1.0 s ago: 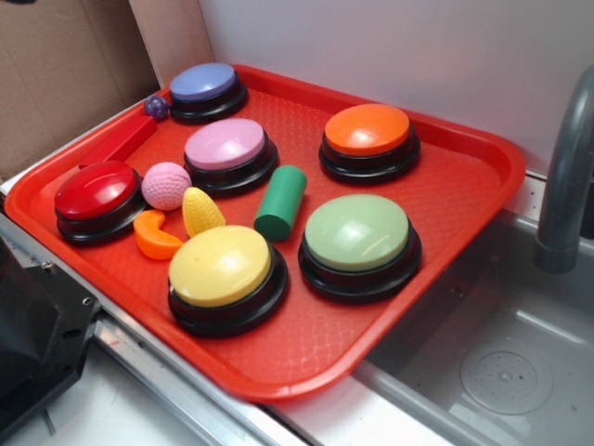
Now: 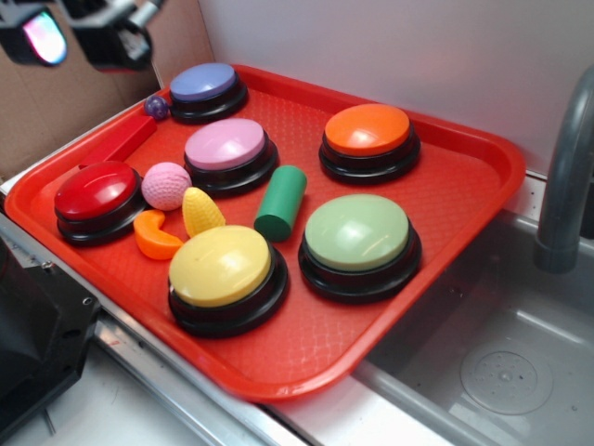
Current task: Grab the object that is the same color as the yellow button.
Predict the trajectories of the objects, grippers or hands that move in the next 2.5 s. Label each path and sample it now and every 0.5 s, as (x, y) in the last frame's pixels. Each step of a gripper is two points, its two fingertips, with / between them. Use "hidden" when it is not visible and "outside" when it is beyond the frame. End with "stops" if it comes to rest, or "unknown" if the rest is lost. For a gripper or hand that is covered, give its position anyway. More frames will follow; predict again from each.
yellow toy corn: (202, 215) (202, 215) (201, 215) (198, 215) (195, 201) (190, 117)
robot's right gripper: (69, 71)/(136, 72) (143, 147)/(216, 144) (175, 199)/(244, 197) (178, 220)/(238, 218) (182, 216)/(227, 216) (186, 129)/(227, 132)

